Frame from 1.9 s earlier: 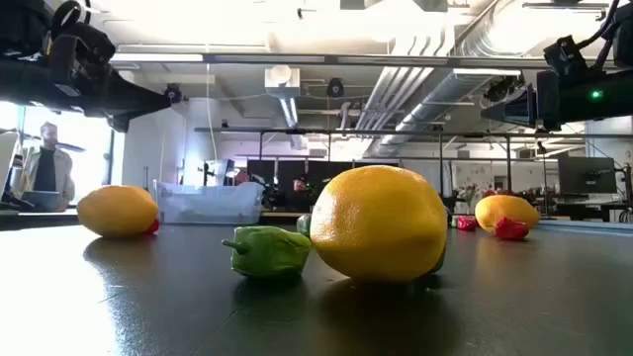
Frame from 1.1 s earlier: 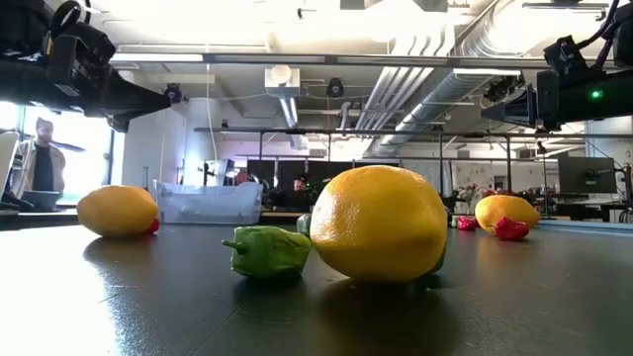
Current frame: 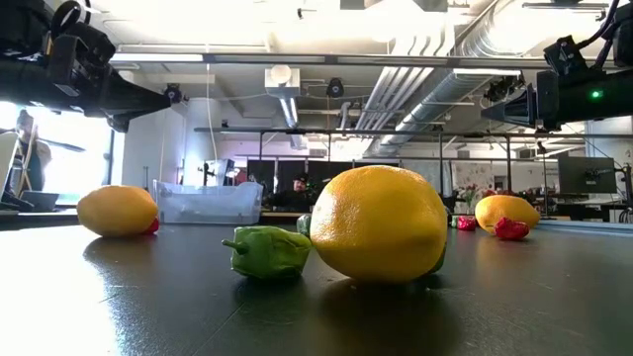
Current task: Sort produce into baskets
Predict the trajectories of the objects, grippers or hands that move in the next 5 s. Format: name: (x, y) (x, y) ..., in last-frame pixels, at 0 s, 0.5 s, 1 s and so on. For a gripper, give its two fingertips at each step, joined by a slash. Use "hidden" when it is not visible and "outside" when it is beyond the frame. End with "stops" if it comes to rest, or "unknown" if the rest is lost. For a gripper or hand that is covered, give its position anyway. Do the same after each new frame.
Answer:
left gripper: (171, 100)/(169, 104) (171, 100)/(169, 104) (171, 100)/(169, 104) (173, 98)/(171, 101) (173, 98)/(171, 102) (173, 98)/(171, 102) (173, 100)/(171, 104) (174, 97)/(172, 101) (173, 94)/(171, 98) (171, 86)/(169, 90) (170, 76)/(168, 81)
right gripper: (481, 113)/(483, 116) (481, 113)/(483, 116) (481, 113)/(483, 116) (481, 113)/(483, 116) (481, 102)/(483, 105) (473, 97)/(475, 100) (451, 106)/(453, 110) (431, 94)/(433, 98) (394, 112)/(397, 121) (364, 144)/(372, 154) (365, 192)/(380, 201)

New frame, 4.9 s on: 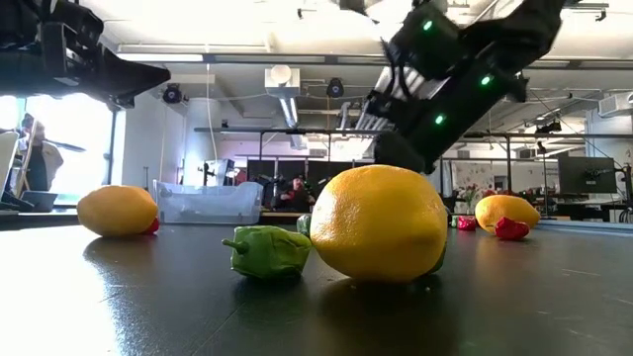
left gripper: (170, 73)/(168, 78) (170, 86)/(168, 91) (169, 97)/(167, 101) (169, 98)/(167, 102) (169, 98)/(167, 102) (170, 89)/(168, 93) (170, 85)/(168, 89) (170, 86)/(168, 90) (170, 87)/(168, 91) (172, 90)/(170, 95) (174, 92)/(172, 97)
right gripper: (362, 188)/(378, 198) (376, 209)/(389, 216) (389, 226)/(397, 230) (427, 169)/(432, 172) outside outside outside outside (452, 133)/(461, 135) (362, 154)/(381, 161) (338, 161)/(366, 166)

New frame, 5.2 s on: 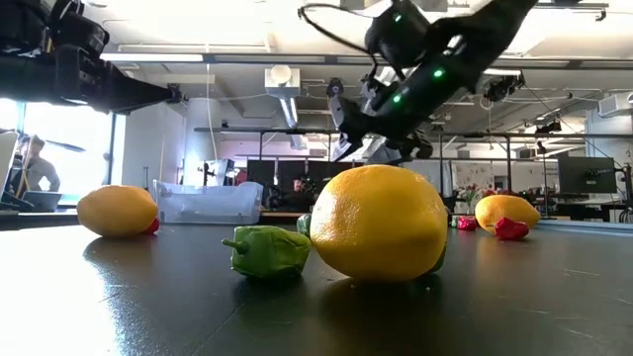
yellow lemon: hidden hidden hidden hidden hidden (245, 141) (242, 154) (237, 169) (235, 178) (236, 183) (238, 191)
left gripper: (174, 92)/(172, 97) (175, 95)/(173, 99) (174, 102)/(172, 106) stops
right gripper: (333, 162)/(364, 166) (320, 165)/(348, 168) (315, 197)/(348, 199) (319, 211)/(349, 213) (287, 180)/(313, 186) (246, 139)/(268, 148) (233, 144)/(255, 151) (228, 160)/(250, 165) (223, 171)/(248, 172) (224, 177)/(249, 176) (226, 183)/(251, 180)

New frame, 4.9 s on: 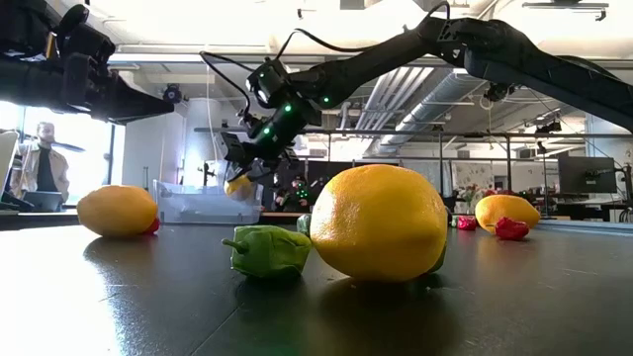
yellow lemon: (238, 188) (238, 206) stops
left gripper: (174, 106)/(172, 110) (174, 106)/(172, 110) (174, 113)/(172, 117) (175, 120)/(173, 124) (175, 128)/(173, 132) (166, 144)/(166, 147) (156, 161)/(159, 162) (140, 191)/(148, 189) (131, 219)/(141, 216) (132, 226)/(136, 224) (142, 172)/(147, 171)
right gripper: (226, 182)/(250, 180) (226, 185)/(253, 182) (229, 175)/(249, 174) (232, 166)/(245, 166) (235, 156)/(240, 158) (285, 144)/(289, 147) (335, 132)/(338, 135) (356, 131)/(359, 134) (359, 136)/(362, 138) (356, 131)/(359, 133) (351, 123)/(354, 126)

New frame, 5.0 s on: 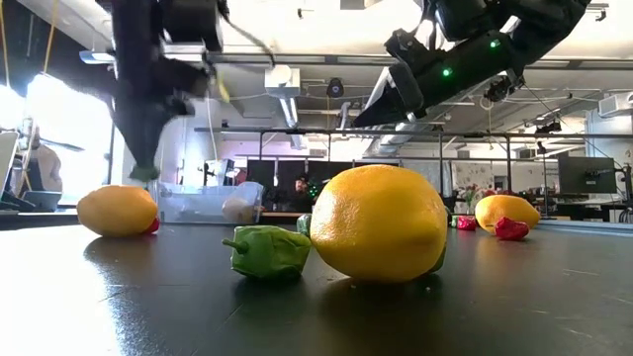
small green pepper: (144, 173) (12, 75) hidden hidden hidden hidden hidden hidden hidden hidden hidden
left gripper: (142, 172)/(147, 171) (6, 75)/(16, 76) outside outside outside (129, 77)/(135, 75) (212, 63)/(212, 66) (262, 81)/(259, 85) (253, 114)/(250, 117) (248, 126)/(245, 129) (246, 131)/(243, 134)
right gripper: (351, 123)/(354, 126) (354, 126)/(357, 129) (355, 128)/(358, 131) (356, 129)/(359, 132) (359, 134)/(362, 137) (362, 140)/(365, 143) (366, 147)/(371, 150) (392, 167)/(401, 171) (434, 195)/(448, 196) (454, 211)/(474, 211) (458, 218)/(483, 219)

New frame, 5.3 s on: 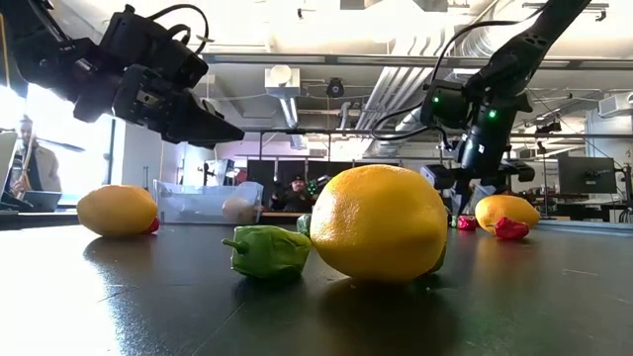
small red pepper: (467, 223) (467, 223) (467, 223) (467, 223) (468, 200) (470, 177) hidden hidden hidden hidden hidden
left gripper: (244, 134)/(241, 137) (243, 136)/(240, 139) (243, 136)/(240, 139) (241, 145)/(238, 148) stops
right gripper: (456, 220)/(482, 221) (456, 219)/(482, 220) (458, 220)/(482, 221) (460, 222)/(481, 222) (461, 200)/(477, 200) (462, 179)/(474, 177) outside outside outside outside outside

